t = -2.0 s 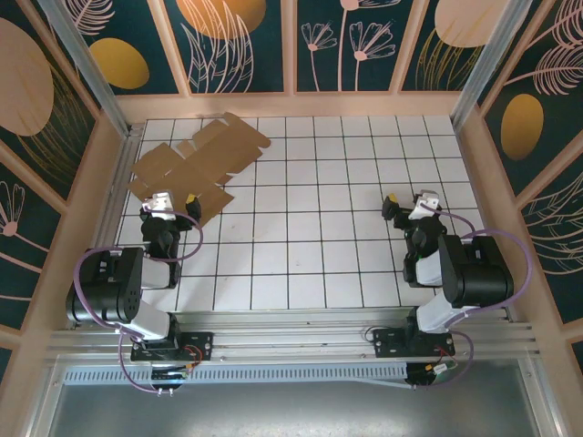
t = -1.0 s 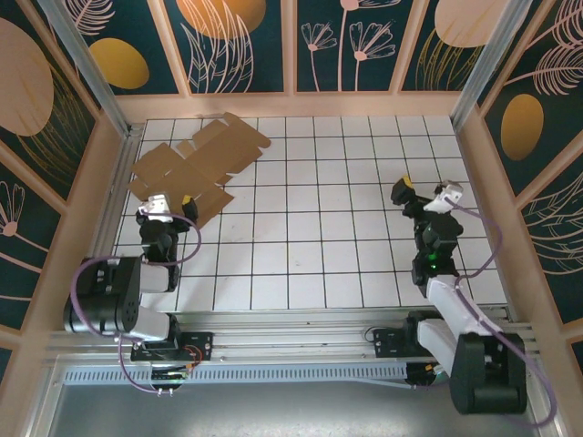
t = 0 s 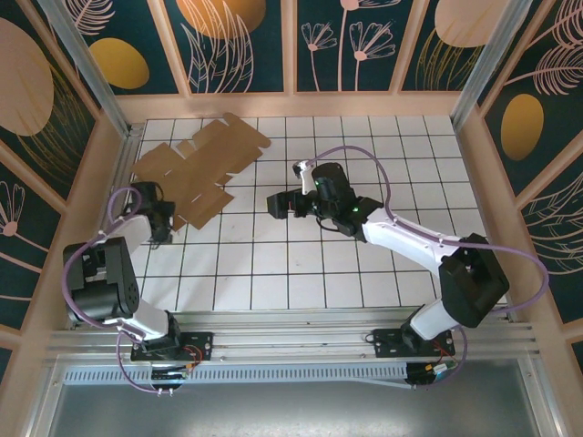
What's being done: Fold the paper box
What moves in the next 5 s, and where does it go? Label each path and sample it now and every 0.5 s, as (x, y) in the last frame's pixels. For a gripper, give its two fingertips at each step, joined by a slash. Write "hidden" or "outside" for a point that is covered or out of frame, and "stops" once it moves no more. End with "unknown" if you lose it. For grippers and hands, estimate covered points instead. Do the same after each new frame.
brown cardboard box blank: (198, 168) (198, 168) (199, 168) (206, 164) (249, 166) (313, 176) (319, 174) (324, 172) (323, 168) (319, 165) (316, 165)
robot's left gripper: (167, 232)/(169, 211) (199, 235)/(198, 210) (203, 227)/(202, 214) (206, 219)/(205, 213) (208, 205)/(208, 205) (273, 191)/(273, 191) (274, 166)/(274, 166) (270, 160)/(270, 160) (268, 155)/(268, 155) (264, 149)/(264, 149) (264, 146)/(264, 146)
robot's right gripper: (269, 201)/(295, 194) (274, 198)/(300, 191) (276, 195)/(303, 190) (277, 194)/(304, 190) (293, 179)/(320, 179) (346, 145)/(376, 144) (367, 153)/(390, 143) (356, 144)/(378, 132) (367, 129)/(385, 114) (326, 127)/(337, 97) (318, 121)/(320, 99)

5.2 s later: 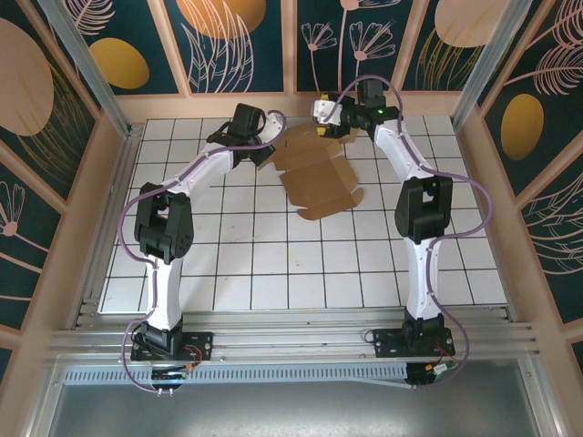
brown cardboard box blank: (314, 166) (314, 166) (315, 169) (310, 179) (303, 191) (302, 192) (304, 190) stops
robot's left gripper: (264, 144)/(264, 144) (265, 145)/(265, 145) (265, 149)/(265, 149) (241, 136)/(258, 142) (243, 191)/(247, 176) (267, 173)/(265, 159) (268, 160)/(268, 160) (269, 156)/(269, 156) (270, 154)/(270, 154) (270, 160)/(270, 153) (247, 148)/(251, 137)
robot's right gripper: (318, 128)/(320, 105) (311, 149)/(311, 123) (314, 127)/(314, 121) (308, 145)/(308, 144) (306, 154)/(306, 154) (302, 150)/(303, 150) (298, 157)/(300, 150) (281, 163)/(292, 139) (290, 137)/(302, 114) (292, 148)/(302, 129) (293, 147)/(302, 129)

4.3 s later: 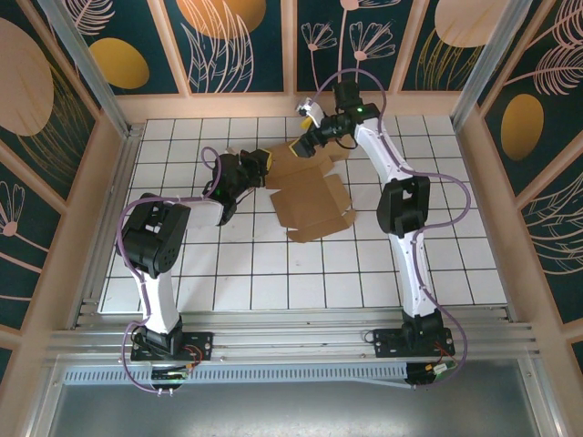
brown cardboard box blank: (306, 187) (306, 187) (306, 187) (308, 186) (311, 185) (314, 184) (293, 195) (262, 211) (256, 214) stops
robot's left gripper: (270, 154)/(270, 154) (256, 161)/(259, 148) (260, 134)/(266, 124) (277, 149)/(282, 141) (282, 149)/(286, 141) (291, 138)/(293, 135) (296, 133)/(298, 131) (293, 147)/(294, 145) (266, 130)/(275, 128) (243, 158)/(265, 160) (234, 158)/(260, 159)
robot's right gripper: (291, 148)/(300, 128) (293, 147)/(302, 128) (293, 147)/(302, 129) (293, 147)/(302, 129) (293, 149)/(303, 131) (300, 146)/(311, 131) (305, 152)/(317, 144) (300, 164)/(309, 157) (321, 191)/(338, 191) (312, 210)/(326, 215) (316, 211)/(318, 212)

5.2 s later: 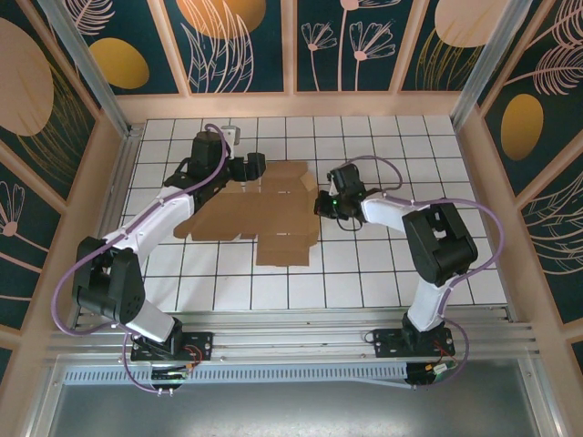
brown cardboard box blank: (255, 214) (286, 208) (317, 202) (318, 203) (317, 204) (319, 207) (322, 212) (325, 215) (322, 214) stops
robot's left gripper: (232, 158)/(260, 159) (245, 160)/(268, 172) (278, 170)/(294, 182) (289, 178)/(302, 182) (295, 184)/(299, 185) (306, 188)/(307, 188) (312, 194)/(314, 195) (316, 196)/(319, 197) (317, 199)/(324, 201) (305, 180)/(315, 183) (271, 148)/(284, 155)
robot's right gripper: (317, 208)/(317, 208) (345, 167)/(345, 167) (350, 161)/(350, 161) (348, 161)/(348, 161) (343, 161)/(343, 161) (341, 159)/(341, 159) (342, 165)/(342, 165) (345, 169)/(346, 169) stops

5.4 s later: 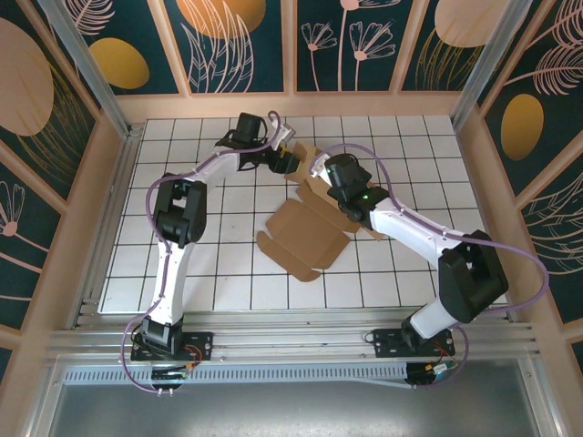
brown cardboard box blank: (318, 213) (321, 218) (326, 213) (325, 221) (325, 229) (325, 236) (326, 241) (327, 244) (329, 243) (327, 243) (321, 246)
robot's left gripper: (291, 156)/(300, 163) (294, 176)/(297, 178) (309, 178)/(309, 178) (310, 195)/(310, 195) (310, 200)/(310, 200) (310, 208)/(310, 208) (310, 208)/(310, 208) (309, 207)/(309, 207) (309, 205)/(309, 205) (311, 206)/(311, 206) (308, 213)/(308, 213)
robot's right gripper: (348, 172)/(348, 172) (348, 173)/(348, 173) (351, 167)/(352, 167) (340, 176)/(340, 176) (322, 195)/(336, 185) (360, 145)/(384, 145) (349, 185)/(362, 189) (344, 193)/(359, 200) (346, 191)/(358, 198) (342, 196)/(353, 202) (336, 199)/(346, 201)

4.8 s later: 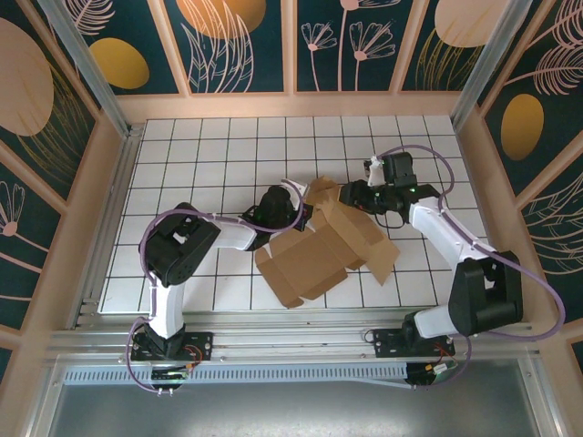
brown cardboard box blank: (324, 243) (317, 249) (316, 259) (315, 264) (313, 264) stops
robot's left gripper: (312, 206)/(312, 206) (312, 221)/(312, 221) (311, 230)/(311, 230) (309, 240)/(317, 244) (308, 241)/(318, 252) (289, 223)/(302, 236) (284, 216)/(294, 227) (310, 224)/(315, 235) (317, 224)/(321, 235) (325, 226)/(329, 237) (325, 227)/(329, 238)
robot's right gripper: (339, 198)/(350, 201) (338, 205)/(348, 206) (335, 210)/(345, 211) (328, 225)/(338, 224) (328, 228)/(337, 227) (329, 228)/(338, 227) (329, 228)/(338, 228) (329, 228)/(339, 227) (330, 227)/(341, 227) (339, 225)/(351, 227) (346, 225)/(357, 229)

